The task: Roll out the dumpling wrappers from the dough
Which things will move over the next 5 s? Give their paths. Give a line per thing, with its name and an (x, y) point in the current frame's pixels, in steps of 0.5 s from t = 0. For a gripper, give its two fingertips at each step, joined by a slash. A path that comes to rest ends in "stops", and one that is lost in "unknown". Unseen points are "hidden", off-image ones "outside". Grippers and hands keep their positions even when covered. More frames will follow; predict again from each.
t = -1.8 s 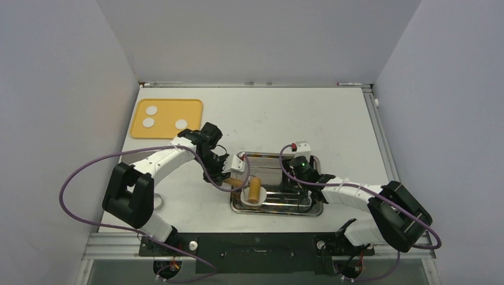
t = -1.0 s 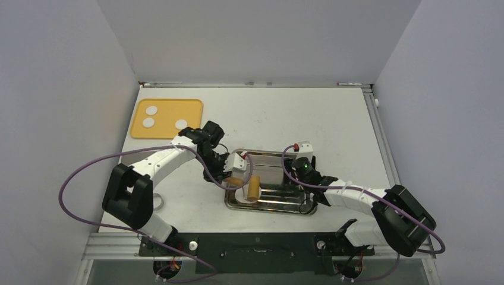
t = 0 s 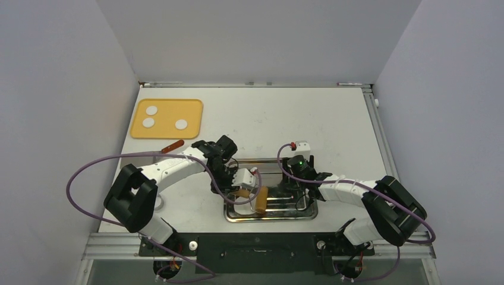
steel tray: (271, 190) (272, 193) (273, 195) (273, 195) (273, 195) (273, 195) (273, 194) (268, 188) (260, 182) stops
wooden dough roller: (253, 197) (251, 197) (251, 190) (250, 165) (245, 142) (243, 138) stops
large white dough sheet: (246, 203) (252, 210) (256, 215) (257, 215) (257, 215) (257, 215) (256, 214) (248, 206) (238, 199) (235, 198) (234, 198)
robot's left gripper: (227, 191)/(226, 195) (215, 182)/(215, 187) (228, 192)/(227, 197) (241, 155)/(241, 160) (230, 133)/(232, 137) (223, 143)/(226, 149) (229, 152)/(232, 163) (231, 163)/(233, 174) (219, 151)/(223, 162) (172, 165)/(179, 180) (149, 188)/(161, 198)
robot's right gripper: (286, 173)/(300, 172) (286, 172)/(300, 171) (286, 172)/(299, 171) (286, 172)/(299, 171) (283, 170)/(296, 168) (287, 160)/(304, 160) (298, 167)/(313, 169) (300, 159)/(304, 160) (294, 157)/(296, 157) (281, 161)/(295, 161) (275, 154)/(294, 152)

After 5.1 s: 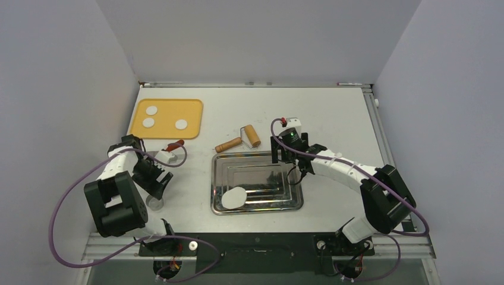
metal ring cutter: (155, 202) (160, 199) (186, 185) (225, 192) (234, 194) (235, 196) stops
robot's left gripper: (149, 189)/(161, 198) (157, 198)/(157, 198) (187, 179)/(187, 179) (223, 187)/(223, 187) (233, 189)/(233, 189) (232, 191)/(232, 191) (233, 185)/(235, 191) (223, 185)/(225, 188) (226, 188)/(227, 194) (229, 191)/(230, 196) (230, 189)/(232, 193)
robot's right gripper: (275, 156)/(294, 154) (274, 157)/(293, 154) (260, 154)/(278, 150) (236, 179)/(247, 174) (258, 179)/(270, 177) (260, 183)/(271, 180) (254, 188)/(266, 184) (240, 191)/(246, 188) (239, 191)/(242, 190) stops

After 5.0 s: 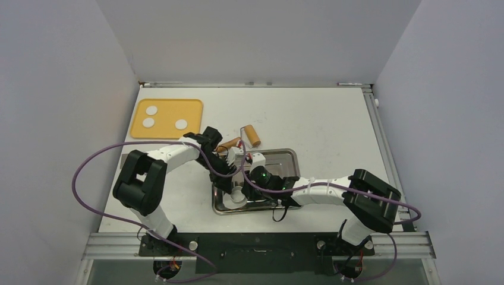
large white dough sheet: (235, 198) (235, 198) (235, 198) (235, 198) (232, 195) (238, 185) (241, 180) stops
metal ring cutter: (238, 195) (238, 196) (239, 195) (240, 196) (234, 192) (241, 183) (245, 179) stops
robot's left gripper: (230, 190)/(231, 193) (230, 193)/(231, 194) (231, 195)/(231, 196) (229, 200)/(229, 200) (236, 170)/(237, 173) (234, 161)/(235, 164) (235, 164)/(237, 168) (236, 164)/(238, 168) (239, 172)/(242, 174) stops
robot's right gripper: (242, 192)/(243, 192) (242, 192)/(243, 192) (243, 193)/(243, 193) (244, 194)/(245, 194) (237, 188)/(238, 188) (248, 175)/(249, 175) (247, 176)/(251, 175) (246, 176)/(253, 174) (245, 167)/(250, 166) (246, 170)/(249, 169) (247, 175)/(248, 175)

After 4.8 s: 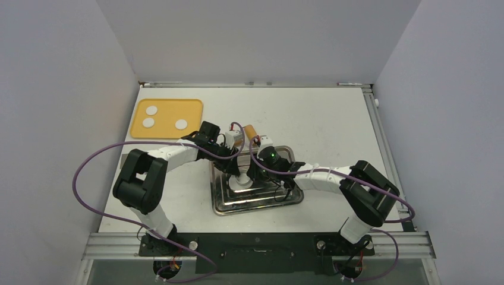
robot's left gripper: (237, 172)/(239, 174) (238, 174)/(238, 174) (239, 175)/(239, 175) (239, 176)/(239, 176) (240, 176)/(240, 176) (240, 177)/(240, 177) (247, 172)/(247, 172) (242, 168)/(242, 168) (252, 169)/(252, 169) (252, 171)/(252, 171) (239, 169)/(239, 169)
robot's right gripper: (247, 174)/(248, 174) (246, 175)/(247, 175) (246, 175)/(247, 175) (247, 176)/(248, 176) (247, 176)/(248, 176) (247, 179)/(248, 179) (255, 173)/(256, 173) (249, 169)/(250, 169) (259, 171)/(260, 171) (260, 172)/(261, 172) (246, 169)/(246, 169)

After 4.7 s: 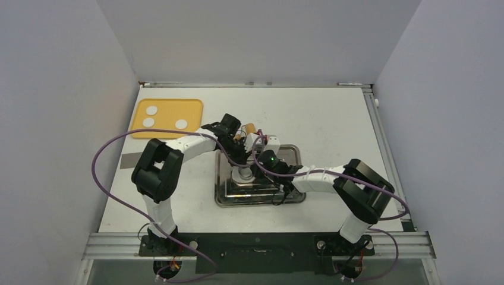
robot's left gripper: (245, 167)/(245, 167) (252, 171)/(252, 171) (243, 162)/(243, 162) (238, 160)/(240, 166) (238, 161)/(241, 165) (241, 163)/(241, 163) (240, 161)/(240, 161) (240, 160)/(240, 160) (252, 165)/(252, 165) (246, 163)/(246, 163) (236, 161)/(236, 161)
robot's right gripper: (251, 169)/(252, 169) (260, 172)/(261, 172) (250, 164)/(250, 164) (250, 162)/(250, 162) (251, 165)/(251, 165) (251, 165)/(251, 165) (249, 163)/(249, 163) (249, 163)/(249, 163) (262, 166)/(263, 166) (255, 164)/(256, 164) (244, 161)/(245, 161)

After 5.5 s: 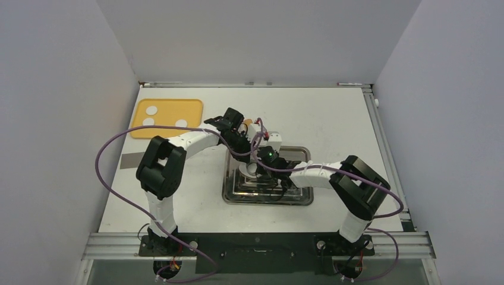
steel tray: (267, 176) (268, 176) (267, 182) (267, 186) (266, 179) (267, 172) (267, 174) (276, 175) (275, 175) (270, 174) (271, 176)
large white dough sheet: (251, 168) (251, 170) (249, 176) (248, 180) (249, 173) (248, 166) (247, 174) (257, 170) (255, 168) (248, 166) (248, 167)
metal ring cutter: (253, 168) (253, 169) (251, 176) (251, 179) (251, 174) (249, 166) (248, 174) (259, 170) (256, 167) (249, 165) (250, 167)
robot's left gripper: (249, 163)/(249, 163) (249, 165)/(249, 165) (245, 175)/(245, 175) (248, 176)/(248, 176) (247, 171)/(247, 171) (245, 162)/(245, 162) (244, 171)/(244, 171) (256, 164)/(256, 164) (240, 161)/(240, 161) (254, 163)/(254, 163) (251, 164)/(251, 164)
robot's right gripper: (258, 164)/(258, 164) (258, 165)/(259, 165) (254, 174)/(255, 174) (258, 174)/(258, 174) (256, 170)/(256, 170) (254, 161)/(255, 161) (254, 170)/(255, 170) (268, 165)/(268, 165) (250, 161)/(251, 161) (265, 164)/(265, 164) (262, 165)/(263, 165)

